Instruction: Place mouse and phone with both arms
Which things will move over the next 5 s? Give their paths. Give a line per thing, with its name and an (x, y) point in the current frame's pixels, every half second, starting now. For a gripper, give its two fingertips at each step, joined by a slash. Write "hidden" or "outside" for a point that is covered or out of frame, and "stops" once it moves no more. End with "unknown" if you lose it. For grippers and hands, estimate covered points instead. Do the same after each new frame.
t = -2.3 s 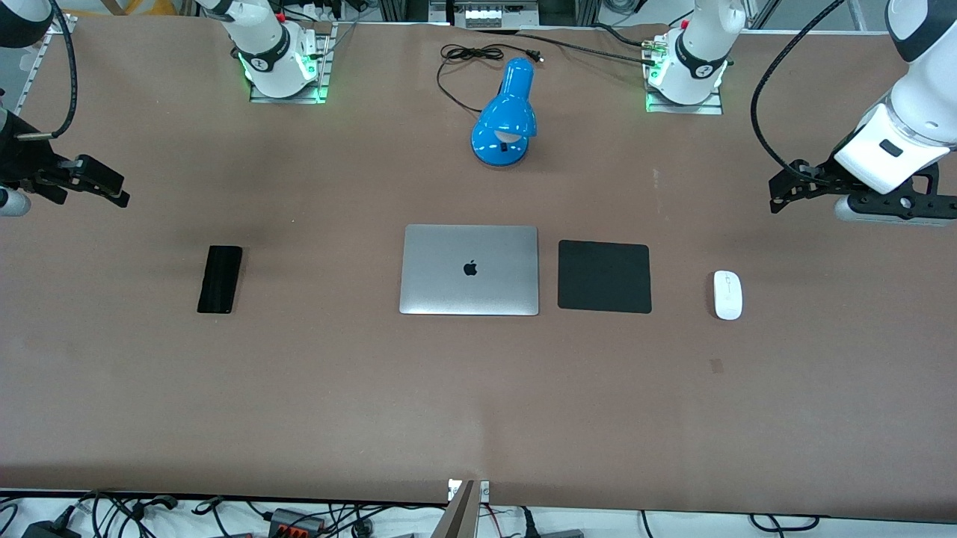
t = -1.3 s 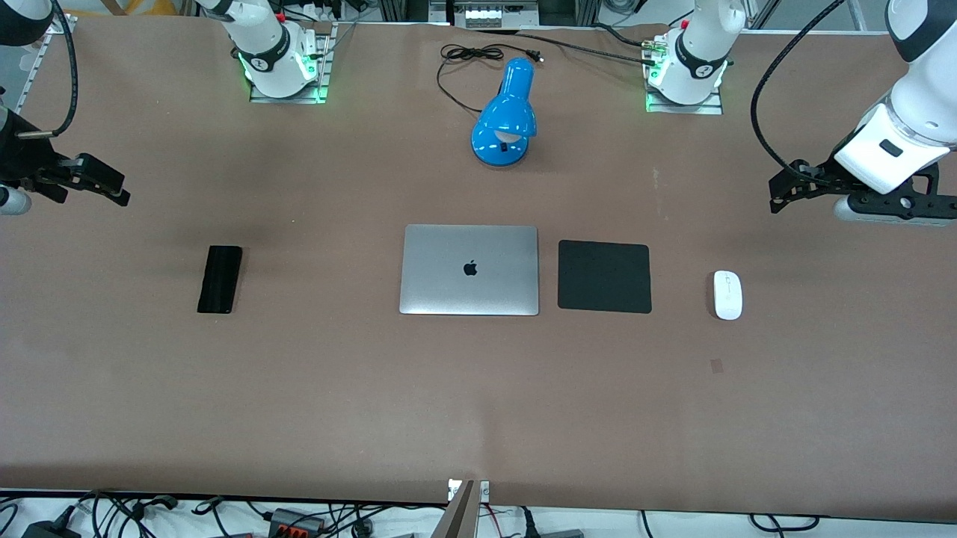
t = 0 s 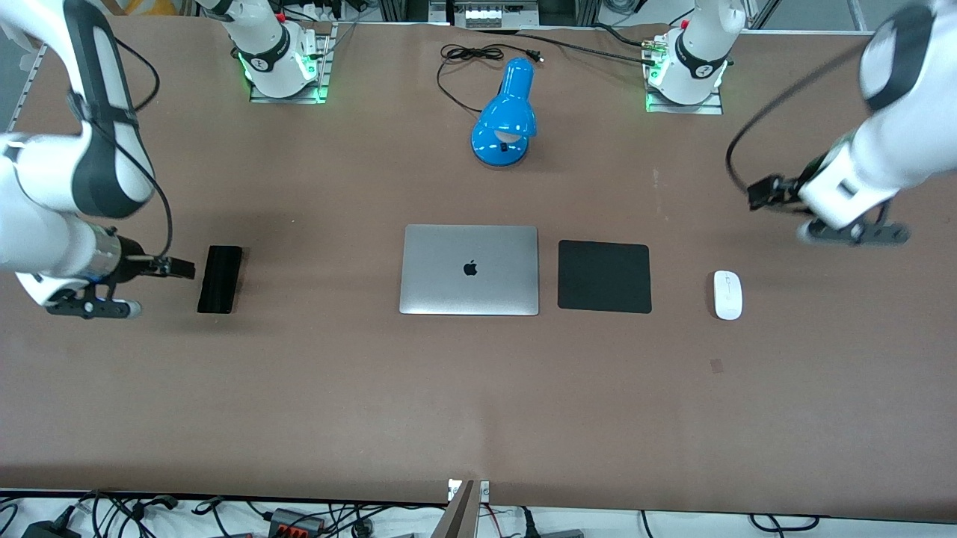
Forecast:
black phone: (220, 279) (220, 279) (220, 279) (220, 279) (220, 279) (220, 279) (220, 279) (220, 279) (221, 278) (250, 279) (317, 280)
white computer mouse: (727, 294) (727, 294) (727, 294) (727, 294) (727, 294) (735, 295) (698, 287) hidden hidden (614, 283) (612, 282)
robot's left gripper: (754, 206)/(807, 208) (733, 290)/(778, 291) (719, 300)/(759, 303) (710, 297)/(748, 299) (713, 297)/(739, 299) (718, 299)/(743, 302) (705, 292)/(733, 296) (615, 278)/(642, 279) (604, 284)/(630, 285) (599, 285)/(625, 286) (594, 285)/(627, 285)
robot's right gripper: (144, 270)/(189, 273) (173, 280)/(214, 283) (181, 280)/(220, 285) (193, 279)/(230, 286) (196, 278)/(233, 285) (198, 276)/(234, 284) (202, 274)/(235, 281) (205, 274)/(234, 280) (197, 273)/(228, 278) (238, 276)/(271, 276) (303, 277)/(336, 279)

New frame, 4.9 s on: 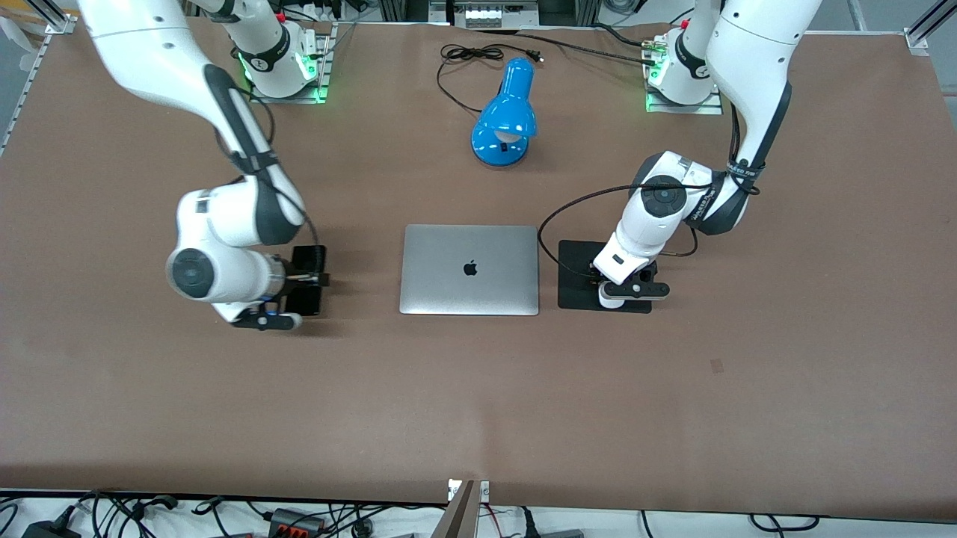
black phone: (305, 281) (348, 276) (364, 273) stops
robot's left gripper: (597, 285)/(624, 285) (605, 288)/(645, 289) (679, 301)/(728, 306) (750, 247)/(806, 250) (783, 245)/(843, 247) (797, 210)/(857, 209) stops
robot's right gripper: (289, 278)/(321, 280) (331, 273)/(362, 274) (346, 271)/(377, 272) (349, 271)/(379, 273) (336, 282)/(375, 284) (231, 278)/(279, 278) (104, 263)/(160, 266) (49, 248)/(109, 250) (61, 219)/(120, 218) (78, 186)/(135, 185) (77, 188)/(134, 187)

